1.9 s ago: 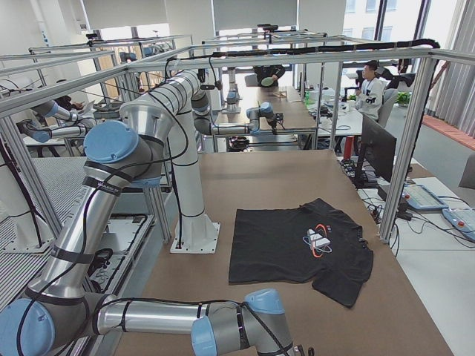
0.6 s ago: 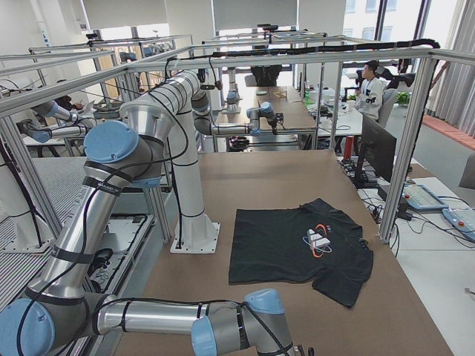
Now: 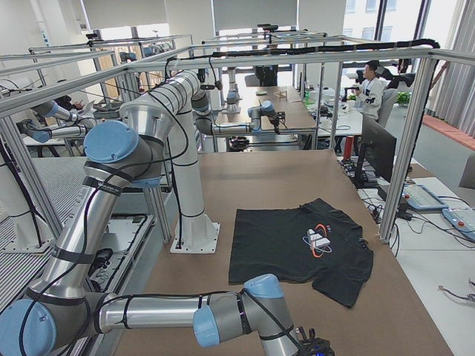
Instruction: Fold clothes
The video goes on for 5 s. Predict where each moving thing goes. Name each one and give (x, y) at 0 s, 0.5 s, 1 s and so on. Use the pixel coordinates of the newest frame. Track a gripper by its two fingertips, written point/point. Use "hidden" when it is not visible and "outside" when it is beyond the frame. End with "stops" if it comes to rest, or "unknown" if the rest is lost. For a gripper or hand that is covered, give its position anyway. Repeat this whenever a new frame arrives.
metal reacher grabber tool: (465, 295) (463, 291) (460, 286) (459, 282) (459, 282) (458, 281) (456, 279) (457, 278) (459, 282) (458, 279) (458, 273)
left gripper: (278, 135)/(280, 134) (284, 136)/(287, 135) (291, 137)/(293, 136) (298, 140)/(301, 139) (309, 150)/(311, 149) (317, 162)/(319, 162) (319, 180)/(321, 179) (320, 193)/(322, 193) (318, 199)/(321, 199) stops
right gripper: outside outside outside outside outside (388, 350)/(393, 347) (375, 328)/(379, 325) (365, 314)/(370, 311) stops

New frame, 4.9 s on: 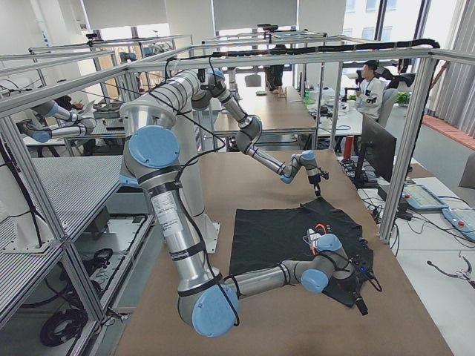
metal reacher grabber tool: (458, 274) (460, 271) (461, 268) (457, 273) (453, 279) (451, 284) (452, 288) (453, 291) stops
left gripper: (318, 198)/(320, 197) (320, 198)/(321, 197) (321, 198)/(322, 197) (320, 198)/(321, 197) (319, 198)/(320, 197) (319, 198)/(321, 197) (323, 198)/(324, 197) (324, 201)/(326, 200) (323, 211)/(324, 211) (321, 219)/(323, 218) (321, 218)/(323, 217)
right gripper: (363, 315)/(367, 313) (363, 316)/(367, 313) (362, 316)/(367, 313) (362, 316)/(366, 313) (362, 316)/(366, 313) (361, 316)/(366, 313) (360, 314)/(364, 312) (359, 314)/(363, 311) (358, 314)/(363, 311) (357, 312)/(362, 310) (355, 309)/(359, 306)

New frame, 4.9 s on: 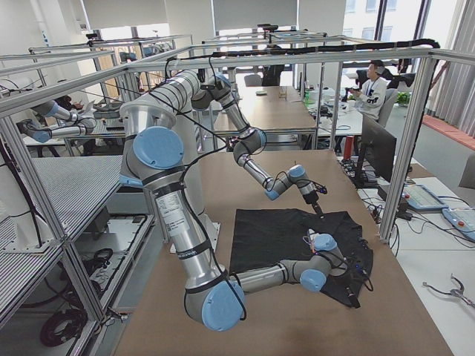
left gripper: (321, 218)/(323, 217) (321, 218)/(323, 217) (321, 218)/(323, 217) (321, 217)/(324, 216) (321, 216)/(324, 214) (323, 211)/(325, 210) (324, 207)/(326, 205) (325, 204)/(327, 203) (325, 203)/(327, 202) (320, 201)/(323, 200) (294, 201)/(297, 200)
right gripper: (355, 309)/(360, 306) (353, 309)/(357, 306) (351, 309)/(354, 307) (348, 300)/(351, 299) (346, 291)/(348, 290) (340, 269)/(342, 268) (334, 247)/(336, 245) (332, 238)/(334, 236) (331, 237)/(334, 235) (324, 240)/(328, 238) (295, 248)/(299, 246)

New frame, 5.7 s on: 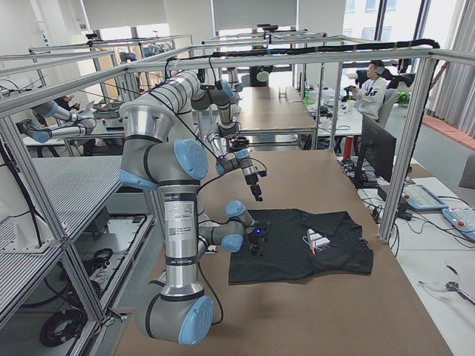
left gripper: (258, 202)/(262, 200) (248, 206)/(252, 204) (237, 209)/(241, 208) (236, 210)/(239, 209) (237, 210)/(239, 209) (237, 210)/(239, 210) (237, 209)/(238, 208) (237, 208)/(238, 207) (237, 207)/(238, 207) (237, 207)/(238, 206) (242, 200)/(244, 199)
right gripper: (253, 258)/(258, 256) (242, 268)/(246, 266) (231, 278)/(235, 275) (229, 279)/(234, 277) (229, 279)/(234, 277) (229, 280)/(233, 278) (228, 282)/(231, 280) (226, 282)/(229, 281) (224, 282)/(226, 280) (222, 281)/(224, 280) (227, 273)/(230, 271)

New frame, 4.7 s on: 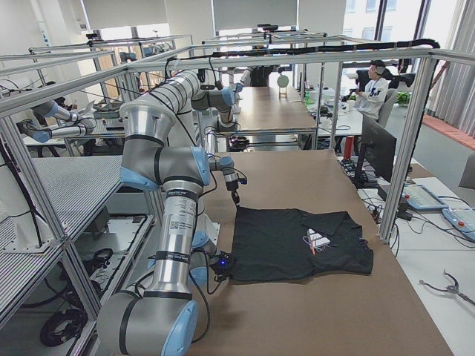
black printed t-shirt: (298, 245) (302, 242) (304, 239) (298, 236) (292, 234) (285, 234) (275, 236) (275, 238) (282, 238) (288, 239) (289, 239)
metal reacher grabber tool: (451, 289) (451, 289) (451, 289) (451, 289) (451, 289) (451, 289) (450, 289) (451, 285) (454, 280) (456, 275) (457, 275)
left gripper: (237, 206)/(238, 205) (247, 194)/(249, 194) (256, 184)/(258, 183) (249, 180)/(251, 179) (242, 176)/(244, 176) (241, 174)/(243, 174) (245, 173)/(247, 173) (258, 172)/(260, 172) (276, 173)/(278, 173) (293, 175)/(295, 175) (304, 184)/(306, 184)
right gripper: (220, 281)/(223, 280) (234, 265)/(236, 264) (245, 250)/(247, 249) (237, 246)/(239, 245) (229, 241)/(231, 241) (226, 238)/(228, 238) (228, 236)/(230, 236) (242, 238)/(244, 238) (264, 243)/(266, 243) (283, 247)/(285, 247) (294, 253)/(296, 252)

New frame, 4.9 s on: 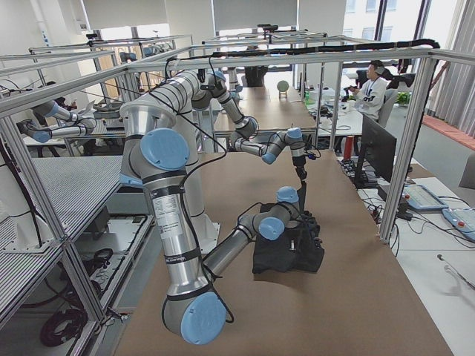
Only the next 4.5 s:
metal reacher grabber tool: (457, 274) (455, 279) (454, 284) stops
left gripper: (303, 182)/(305, 182) (307, 189)/(310, 189) (312, 196)/(314, 196) (300, 197)/(303, 197) (286, 197)/(290, 197) (274, 199)/(278, 198) (268, 204)/(271, 203) (265, 204)/(267, 204) (274, 198)/(276, 198) (292, 196)/(295, 195)
right gripper: (292, 251)/(294, 251) (300, 257)/(303, 257) (309, 264)/(311, 263) (307, 264)/(310, 263) (304, 264)/(307, 262) (301, 263)/(305, 262) stops

